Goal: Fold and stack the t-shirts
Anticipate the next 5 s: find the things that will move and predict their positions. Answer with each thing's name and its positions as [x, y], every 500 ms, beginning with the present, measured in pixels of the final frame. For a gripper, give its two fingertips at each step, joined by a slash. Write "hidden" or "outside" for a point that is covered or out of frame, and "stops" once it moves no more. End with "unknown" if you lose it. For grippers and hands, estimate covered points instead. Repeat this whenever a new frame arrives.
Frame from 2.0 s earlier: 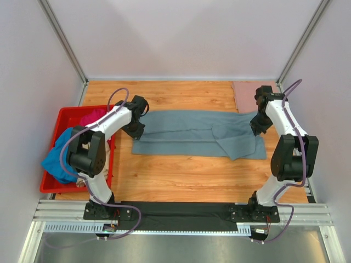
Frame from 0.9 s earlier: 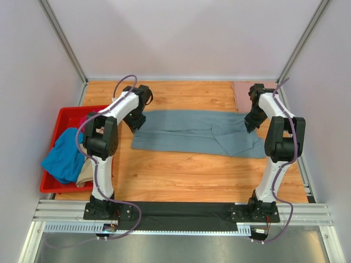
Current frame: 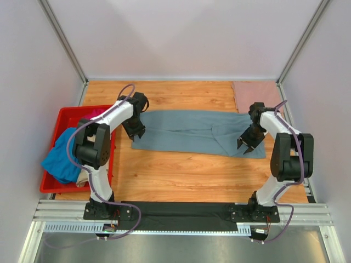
robot's left gripper: [134, 141]/[139, 138] [133, 147]/[137, 145] [132, 146]/[138, 145] [133, 148]/[137, 148] [134, 149]/[134, 149] [133, 153]/[133, 153] [134, 150]/[138, 149] stops
robot's right gripper: [239, 149]/[244, 153] [237, 152]/[242, 155] [237, 152]/[242, 156] [237, 153]/[242, 156] [237, 153]/[241, 156] [237, 153]/[241, 156] [230, 160]/[234, 164] [230, 156]/[233, 160] [230, 151]/[232, 155] [229, 153]/[232, 157] [231, 155]/[231, 155]

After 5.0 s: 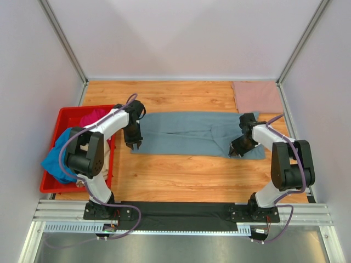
robot's left gripper: [134, 149]/[137, 148] [134, 149]/[138, 149] [134, 149]/[137, 149] [134, 150]/[137, 149] [134, 149]/[138, 148] [136, 148]/[140, 147] [135, 149]/[139, 148] [143, 141]/[146, 140] [166, 119]/[169, 118] [164, 125]/[167, 124] [162, 127]/[165, 127]
robot's right gripper: [231, 155]/[231, 155] [232, 146]/[232, 146] [231, 133]/[231, 133] [228, 122]/[228, 122] [226, 110]/[232, 113] [233, 130]/[244, 140] [231, 114]/[243, 125] [238, 110]/[246, 119] [239, 131]/[242, 138] [241, 124]/[243, 129] [246, 118]/[246, 119]

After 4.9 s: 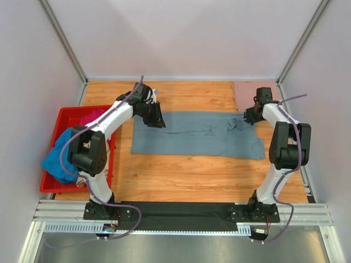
robot's left gripper: [162, 127]/[165, 126] [162, 128]/[165, 127] [162, 128]/[164, 127] [161, 128]/[164, 128] [157, 132]/[160, 131] [154, 132]/[157, 132] stops
robot's right gripper: [245, 119]/[246, 120] [237, 126]/[237, 126] [235, 131]/[235, 131] [251, 107]/[251, 107] [225, 111]/[229, 113] [221, 119]/[225, 120] [221, 119]/[224, 120] [223, 120]/[224, 120] [219, 119]/[219, 119] [221, 118]/[223, 119] [221, 119]/[224, 120]

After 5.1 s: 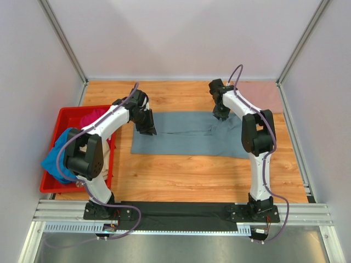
grey-blue t-shirt: [199, 134] [199, 134] [199, 134] [199, 134] [199, 134] [195, 137] [191, 141] [190, 143] [187, 143] [185, 143] [183, 139]
robot's left gripper: [153, 134]/[156, 134] [153, 134]/[156, 134] [152, 134]/[155, 133] [152, 134]/[155, 133] [145, 146]/[149, 145] [140, 152]/[143, 151] [127, 164]/[131, 163] [143, 139]/[147, 138] [135, 143]/[139, 143] [128, 146]/[132, 145] [122, 137]/[127, 136]
robot's right gripper: [221, 119]/[224, 120] [222, 120]/[222, 120] [220, 119]/[220, 119] [215, 119]/[215, 119] [214, 119]/[221, 121] [239, 137]/[245, 140] [241, 140]/[246, 143] [250, 147]/[252, 149] [251, 149]/[254, 151] [238, 124]/[244, 129] [230, 122]/[235, 125]

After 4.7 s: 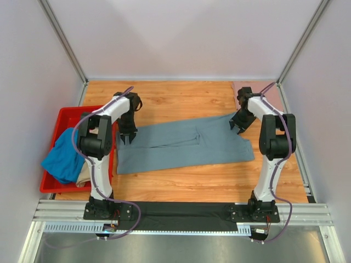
grey-blue t-shirt: [185, 144] [182, 137] [179, 132] [178, 133] [176, 135] stops
robot's left gripper: [125, 144]/[129, 143] [126, 137]/[130, 135] [145, 146]/[150, 145] [144, 159]/[148, 158] [141, 166]/[145, 164] [141, 157]/[145, 155] [150, 155]/[154, 155] [153, 163]/[157, 163] [158, 171]/[162, 171] [160, 166]/[164, 166] [161, 176]/[169, 179]
robot's right gripper: [233, 129]/[239, 133] [225, 113]/[231, 117] [214, 100]/[220, 105] [230, 107]/[236, 112] [236, 125]/[239, 128] [234, 119]/[237, 121] [222, 97]/[226, 100] [234, 92]/[239, 97] [232, 115]/[239, 121] [222, 108]/[227, 114] [224, 98]/[229, 103]

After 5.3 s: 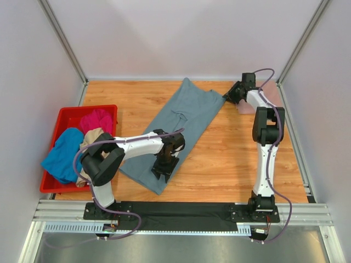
grey-blue t-shirt: [174, 135] [178, 134] [187, 132] [187, 131] [187, 131] [187, 131] [187, 131] [188, 133] [191, 138] [193, 141] [193, 141]
robot's left gripper: [160, 179]/[167, 182] [172, 181]/[172, 181] [194, 172]/[198, 172] [159, 154]/[165, 154] [136, 165]/[143, 166] [133, 168]/[138, 169] [141, 166]/[147, 166] [134, 175]/[139, 175] [150, 178]/[158, 177] [153, 188]/[159, 187] [146, 188]/[152, 188]
robot's right gripper: [225, 97]/[227, 99] [227, 94]/[228, 95] [231, 85]/[234, 89] [233, 100]/[242, 108] [189, 159]/[201, 163] [184, 179]/[194, 181] [185, 183]/[192, 185] [192, 186]/[192, 186] [207, 194]/[208, 194] [208, 193]/[211, 194] [208, 196]/[214, 198]

